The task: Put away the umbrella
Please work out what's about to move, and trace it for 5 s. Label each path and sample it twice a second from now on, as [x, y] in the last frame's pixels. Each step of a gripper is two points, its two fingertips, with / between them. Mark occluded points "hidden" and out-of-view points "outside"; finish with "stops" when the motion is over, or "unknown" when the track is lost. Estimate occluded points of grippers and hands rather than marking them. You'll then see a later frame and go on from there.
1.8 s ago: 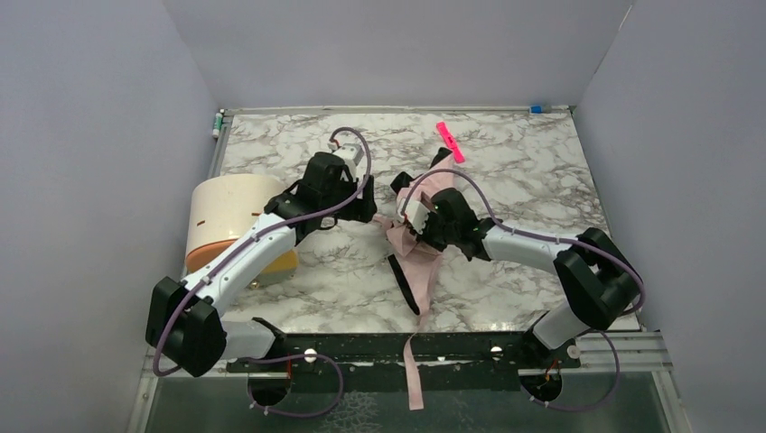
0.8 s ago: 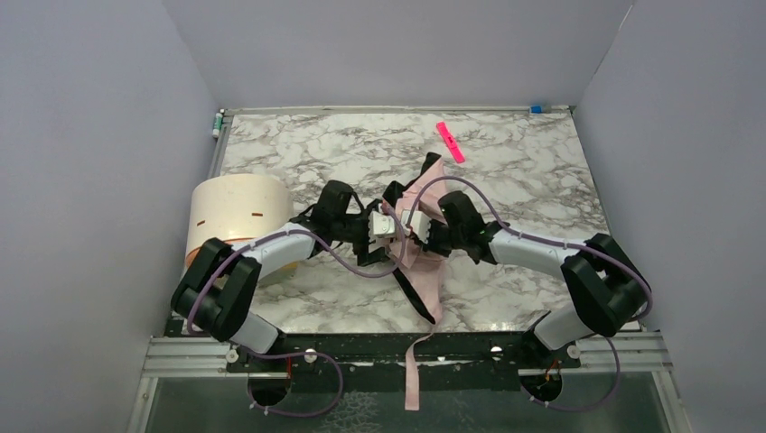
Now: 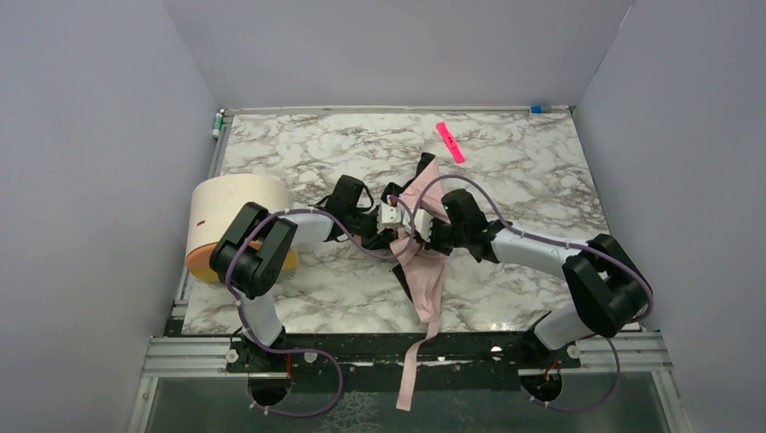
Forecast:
robot's right gripper: [421, 245]/[421, 243] [425, 250]/[432, 225] [433, 256]/[442, 232] [424, 276]/[427, 251] [413, 254]/[416, 231] [409, 248]/[411, 228] [408, 237]/[408, 237] [424, 260]/[424, 259] [431, 281]/[431, 280] [434, 296]/[433, 291] [438, 295]/[436, 286]

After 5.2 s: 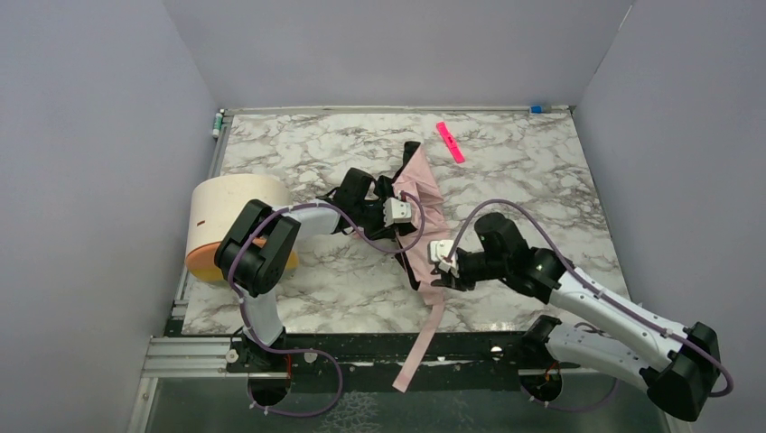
robot's right gripper: [431, 283]/[431, 274] [429, 285]/[430, 278] [423, 243]/[435, 231] [417, 220]/[431, 220] [414, 214]/[425, 217] [413, 217]/[416, 218] [417, 238]/[417, 238] [428, 290]/[429, 290] [435, 265]/[447, 264] [416, 254]/[441, 250] [422, 273]/[426, 272]

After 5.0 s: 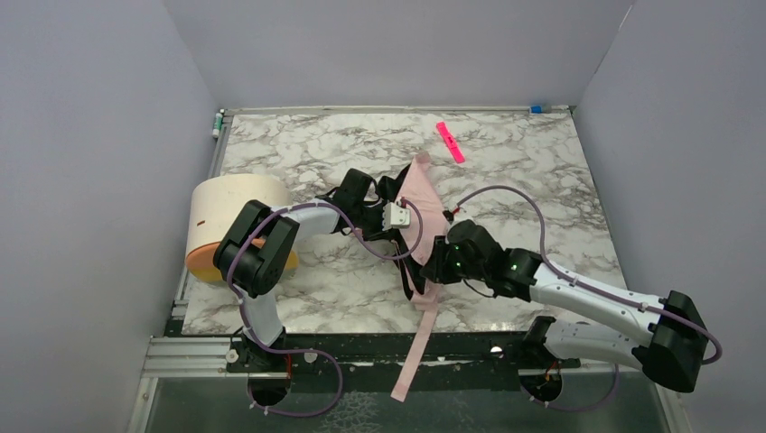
pink and black folding umbrella: [420, 233] [421, 234] [420, 236] [422, 242] [426, 244] [426, 245] [426, 246] [423, 248] [417, 252] stops
robot's left gripper: [394, 228]/[394, 235] [395, 231]/[394, 238] [394, 230]/[394, 236] [396, 239]/[394, 246] [400, 237]/[398, 244] [400, 237]/[399, 244] [397, 228]/[397, 244] [376, 214]/[389, 247] [372, 202]/[394, 229] [385, 210]/[403, 236] [391, 184]/[414, 206]
robot's right gripper: [421, 272]/[426, 272] [422, 294]/[422, 294] [424, 266]/[441, 262] [443, 212]/[467, 210] [435, 215]/[460, 205] [427, 238]/[445, 226] [429, 243]/[445, 231] [428, 247]/[441, 231] [420, 255]/[431, 233] stops

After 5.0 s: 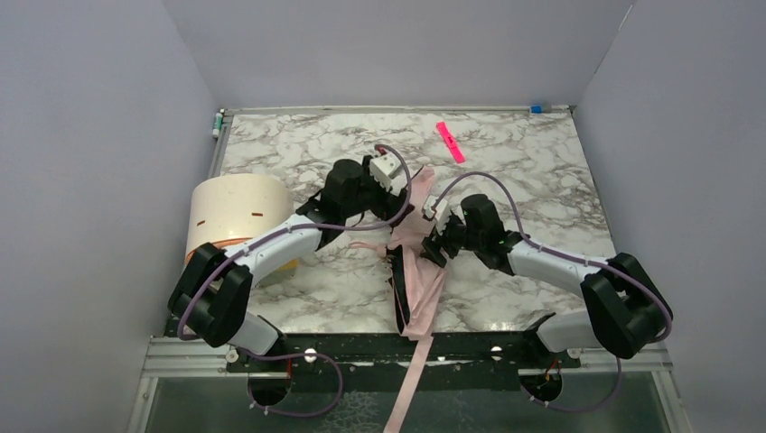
pink and black folding umbrella: [416, 252] [416, 252] [416, 252] [416, 252] [416, 252] [416, 252] [416, 252] [416, 253] [417, 259] [418, 268] [418, 269]
robot's left gripper: [391, 182]/[414, 205] [399, 154]/[423, 163] [414, 169]/[435, 177] [419, 182]/[427, 185] [430, 164]/[430, 164] [421, 165]/[432, 171] [426, 181]/[427, 182] [427, 172]/[427, 172] [428, 209]/[428, 209] [428, 268]/[428, 268] [420, 304]/[420, 304]
robot's right gripper: [420, 253]/[431, 231] [420, 253]/[432, 230] [420, 253]/[432, 231] [420, 253]/[432, 231] [420, 253]/[432, 231] [420, 253]/[432, 231] [420, 253]/[432, 231] [419, 243]/[437, 219] [439, 228]/[464, 219] [442, 227]/[469, 225] [436, 238]/[449, 234]

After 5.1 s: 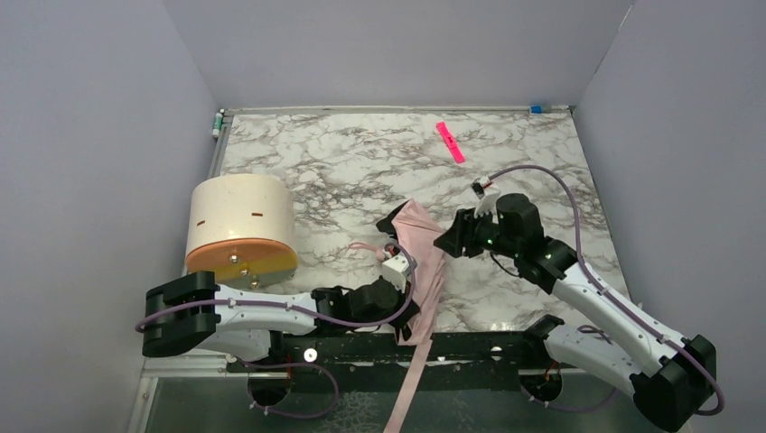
robot's left gripper: [420, 308]/[420, 308] [414, 320]/[414, 320] [416, 331]/[417, 332] [394, 313]/[411, 322] [359, 240]/[385, 239] [368, 230]/[391, 223] [376, 233]/[394, 223] [380, 234]/[392, 226] [389, 224]/[390, 223] [393, 197]/[393, 197] [416, 179]/[416, 179]
robot's right gripper: [435, 241]/[446, 238] [420, 274]/[427, 273] [407, 296]/[413, 295] [407, 296]/[413, 296] [408, 281]/[415, 281] stops

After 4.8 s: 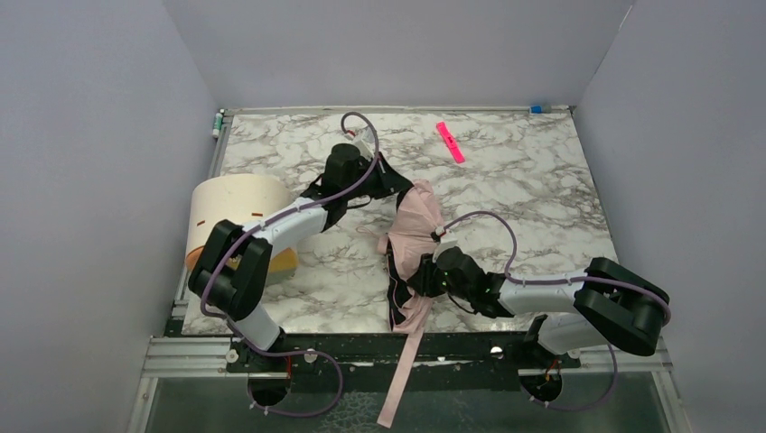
robot's left gripper: [410, 181]/[410, 181] [402, 187]/[410, 188] [382, 175]/[411, 172] [397, 180]/[429, 180] [405, 188]/[416, 189] [424, 176]/[424, 176] [389, 185]/[418, 188] [403, 195]/[419, 194] [423, 187]/[423, 187] [436, 216]/[436, 216] [410, 278]/[410, 278]

